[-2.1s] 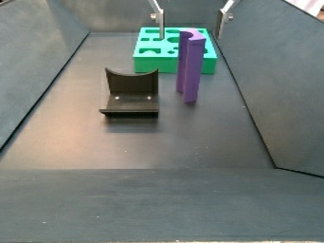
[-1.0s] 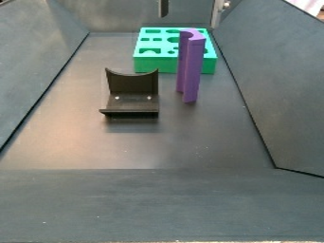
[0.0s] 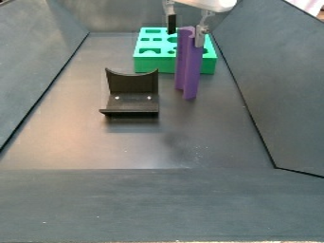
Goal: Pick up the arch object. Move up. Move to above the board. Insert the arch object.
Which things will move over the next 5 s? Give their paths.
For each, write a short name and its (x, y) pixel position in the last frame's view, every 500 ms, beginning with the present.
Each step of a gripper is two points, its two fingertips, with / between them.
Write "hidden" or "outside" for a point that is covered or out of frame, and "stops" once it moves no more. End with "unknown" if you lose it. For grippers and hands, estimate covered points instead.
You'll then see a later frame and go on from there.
purple arch block: (189, 62) (188, 61) (188, 61) (187, 61) (186, 60) (186, 57) (188, 42) (196, 26) (203, 8) (206, 3) (206, 2)
gripper: (172, 34)/(197, 45) (174, 34)/(195, 45) (179, 39)/(201, 51) (184, 41)/(193, 47) (182, 41)/(191, 46) (181, 38)/(191, 44) (183, 20)/(194, 24) outside outside outside outside

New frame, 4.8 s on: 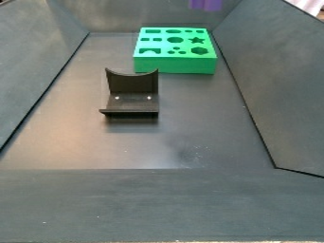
purple arch block: (206, 2) hidden hidden hidden hidden hidden hidden (176, 3) (163, 8) (155, 15) (149, 23)
gripper: outside outside outside outside outside outside outside outside outside outside (140, 5)/(154, 6)

